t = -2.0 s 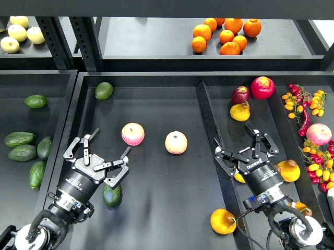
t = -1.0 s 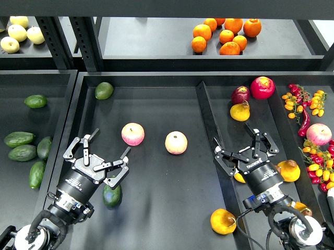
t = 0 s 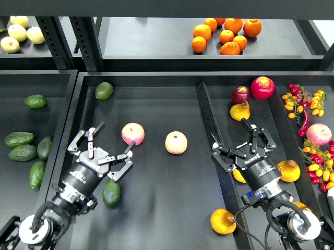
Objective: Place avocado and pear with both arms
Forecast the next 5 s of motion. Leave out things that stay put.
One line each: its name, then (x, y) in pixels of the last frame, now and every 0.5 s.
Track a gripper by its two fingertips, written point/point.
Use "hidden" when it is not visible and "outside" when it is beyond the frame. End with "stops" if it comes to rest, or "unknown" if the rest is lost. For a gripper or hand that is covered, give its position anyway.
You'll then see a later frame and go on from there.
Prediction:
robot's left gripper: (122, 121)/(147, 143) (143, 126)/(152, 158) (141, 124)/(129, 152) (139, 141)/(115, 157) (109, 146)/(82, 150) (113, 154)/(86, 154) (105, 174)/(78, 175) (108, 175)/(81, 176) (115, 180)/(88, 181) (114, 184)/(87, 185) (115, 186)/(90, 187)
robot's right gripper: (242, 124)/(215, 136) (240, 122)/(213, 133) (243, 118)/(216, 129) (248, 115)/(221, 124) (248, 112)/(220, 122) (246, 104)/(219, 114) (245, 95)/(217, 105) (246, 95)/(219, 105) stops

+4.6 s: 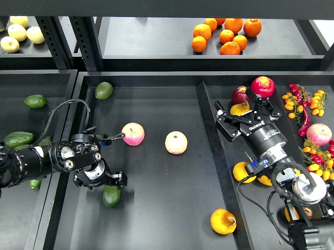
green avocado: (112, 192) (116, 190) (119, 187) (111, 150) (69, 124) (9, 136) (10, 154) (15, 172) (19, 178) (21, 181) (24, 187)
robot's left gripper: (115, 184)/(89, 185) (114, 188)/(92, 188) (115, 179)/(113, 180) (106, 144)/(104, 144) (57, 116)/(56, 118) outside outside (6, 173)/(3, 177) (12, 177)/(8, 185) (15, 177)/(6, 190) (14, 172)/outside
robot's right gripper: (248, 97)/(220, 106) (248, 96)/(220, 106) (249, 97)/(221, 106) (249, 98)/(221, 107) (248, 101)/(221, 110) (248, 103)/(220, 113) (248, 106)/(220, 116) stops

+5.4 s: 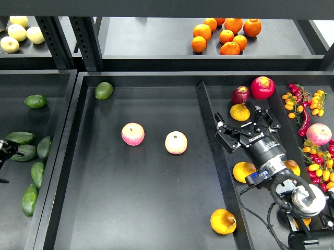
robot's left gripper: (15, 159)/outside (20, 118)/(16, 146) (39, 96)/(45, 124) (70, 87)/(84, 112) (97, 92)/(117, 113) (92, 92)/(117, 108) (84, 95)/(111, 109) (78, 104)/(106, 117) stops
robot's right gripper: (247, 109)/(220, 118) (246, 109)/(219, 119) (246, 108)/(218, 118) (245, 111)/(218, 122) (242, 113)/(215, 125) (238, 114)/(211, 126) (225, 112)/(199, 129) (217, 108)/(200, 135) (207, 120)/(206, 153) (205, 153)/(221, 180) (225, 177)/(245, 200)

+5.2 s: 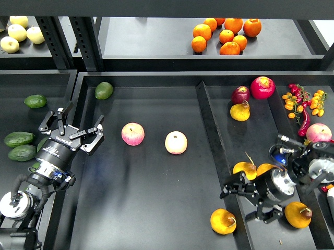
yellow pear: (223, 221) (223, 221) (223, 221) (224, 222) (229, 212) (240, 192) (250, 174) (272, 209) (270, 212) (263, 210) (263, 209)
robot's right gripper: (225, 182)/(245, 205) (229, 200)/(248, 221) (228, 204)/(247, 223) (230, 211)/(239, 220) (227, 209)/(230, 213) (218, 161)/(220, 166) (269, 177)/(272, 182) (282, 202)/(285, 207) (277, 202)/(281, 208) (271, 200)/(276, 210) (270, 198)/(279, 212)

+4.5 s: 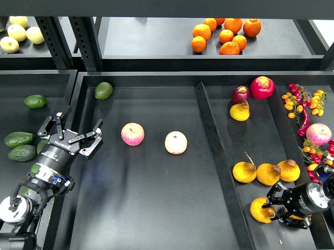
robot's left gripper: (78, 111)/(106, 124) (78, 111)/(106, 124) (78, 111)/(106, 124) (78, 112)/(106, 125) (80, 114)/(107, 127) (79, 119)/(106, 132) (84, 124)/(110, 138) (96, 134)/(122, 149) (109, 137)/(134, 154) (111, 109)/(136, 128) unknown
robot's right gripper: (271, 200)/(276, 210) (270, 198)/(279, 212) (272, 189)/(288, 215) (277, 176)/(291, 203) (274, 126)/(271, 155) (246, 118)/(228, 141) (227, 114)/(202, 131) (239, 125)/(213, 140) (226, 131)/(200, 148) (224, 121)/(197, 139) unknown

